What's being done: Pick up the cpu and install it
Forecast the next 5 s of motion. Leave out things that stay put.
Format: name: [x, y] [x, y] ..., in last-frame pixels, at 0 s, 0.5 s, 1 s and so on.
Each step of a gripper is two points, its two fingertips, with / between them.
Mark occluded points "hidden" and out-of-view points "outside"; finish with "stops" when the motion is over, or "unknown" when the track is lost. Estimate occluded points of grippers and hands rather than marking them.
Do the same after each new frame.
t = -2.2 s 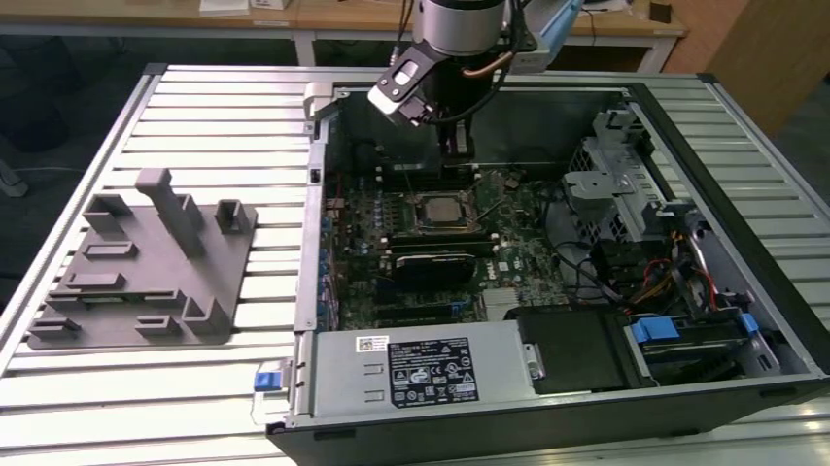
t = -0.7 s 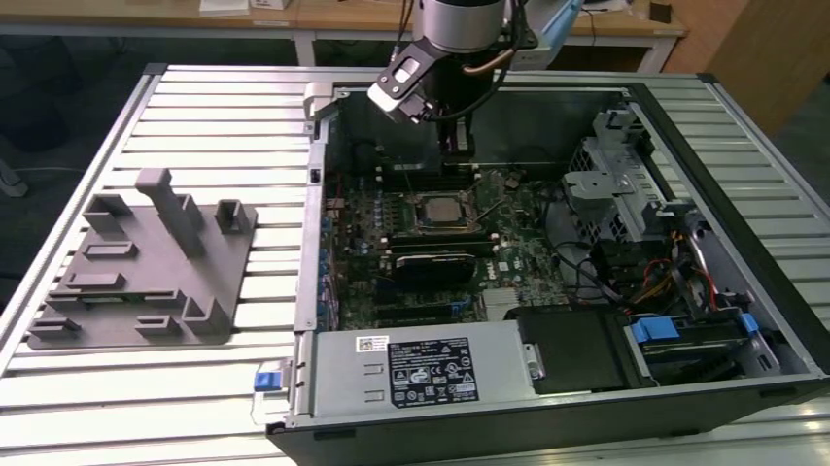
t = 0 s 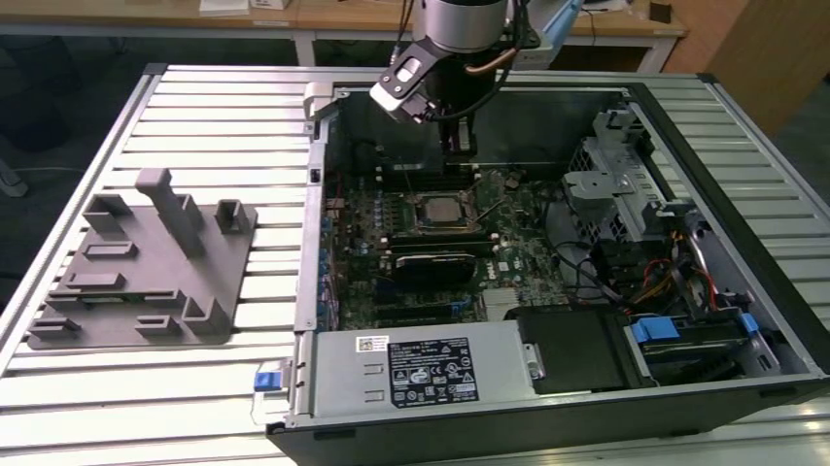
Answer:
gripper: [450, 174]/[450, 173] [450, 174]/[450, 173] [469, 174]/[469, 173] [471, 174]/[471, 173] [471, 174]/[471, 173] [472, 174]/[472, 173] [473, 174]/[473, 173] [475, 173]/[475, 173] [477, 173]/[477, 173] stops

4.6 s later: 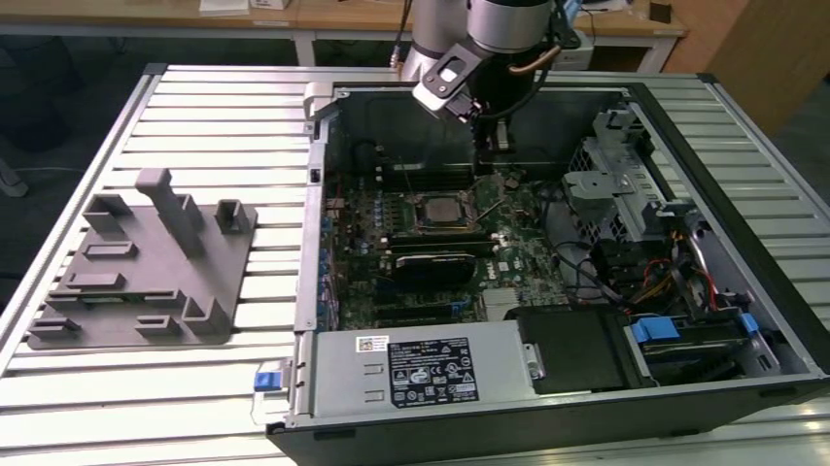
gripper: [481, 173]/[481, 173] [484, 173]/[484, 172] [488, 172]/[488, 172] [491, 172]/[491, 172] [495, 172]/[495, 171] [499, 171]/[499, 171] [501, 171]/[501, 171] stops

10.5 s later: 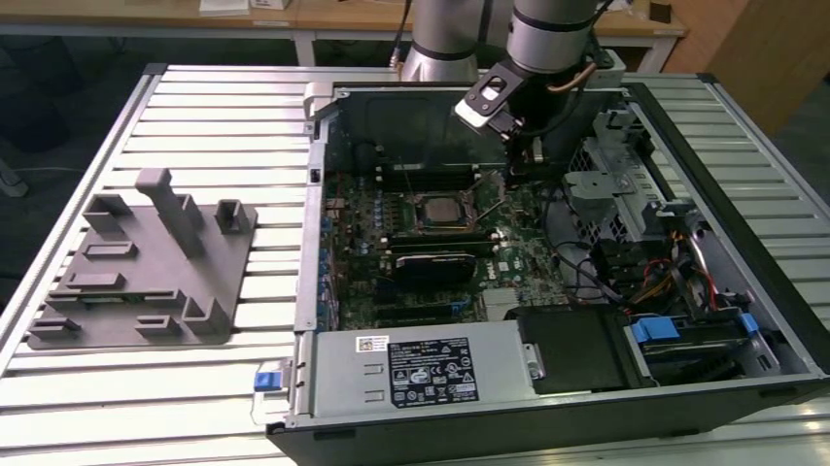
metal CPU socket retention plate: [484, 189] [484, 189] [484, 189] [484, 189] [482, 189] [479, 188] [475, 188] [470, 188] [462, 192] [447, 207] [444, 210]
gripper: [510, 183]/[510, 183] [510, 183]/[510, 183] [510, 183]/[510, 183] [510, 183]/[510, 183] [508, 183]/[508, 183] [503, 182]/[503, 182] [500, 182]/[500, 182] [500, 182]/[500, 182] [496, 182]/[495, 182] [489, 182]/[489, 182] [486, 183]/[485, 183]

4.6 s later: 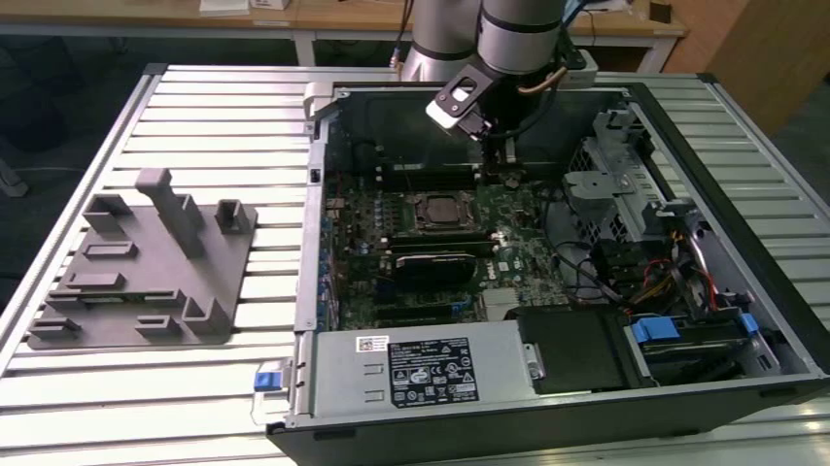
gripper: [488, 182]/[488, 182] [485, 184]/[485, 184] [482, 185]/[482, 185] [479, 186]/[479, 186] [477, 186]/[477, 186] [476, 186]/[476, 186] [474, 187]/[474, 186] [471, 187]/[470, 186] [467, 187]/[467, 187] [462, 187]/[462, 187] [460, 188]/[460, 188]

